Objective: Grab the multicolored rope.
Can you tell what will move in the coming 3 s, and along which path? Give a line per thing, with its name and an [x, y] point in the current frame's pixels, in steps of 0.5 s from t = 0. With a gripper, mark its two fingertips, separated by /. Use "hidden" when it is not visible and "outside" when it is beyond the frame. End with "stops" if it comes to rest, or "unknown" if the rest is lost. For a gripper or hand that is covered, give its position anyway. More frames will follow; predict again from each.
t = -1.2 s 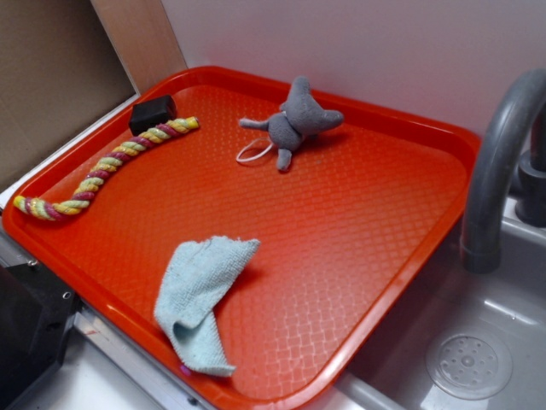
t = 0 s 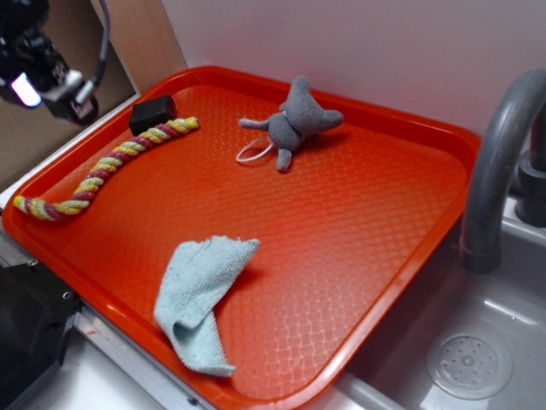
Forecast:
multicolored twisted rope: [104, 168] [104, 168] [104, 168] [105, 168] [109, 168] [101, 160] [96, 122]
robot's right gripper: [41, 96]/[86, 108] [62, 135]/[107, 150] [82, 167]/[125, 184] [91, 174]/[131, 190] [103, 176]/[129, 186] [101, 168]/[118, 176] [98, 118]/[118, 127]

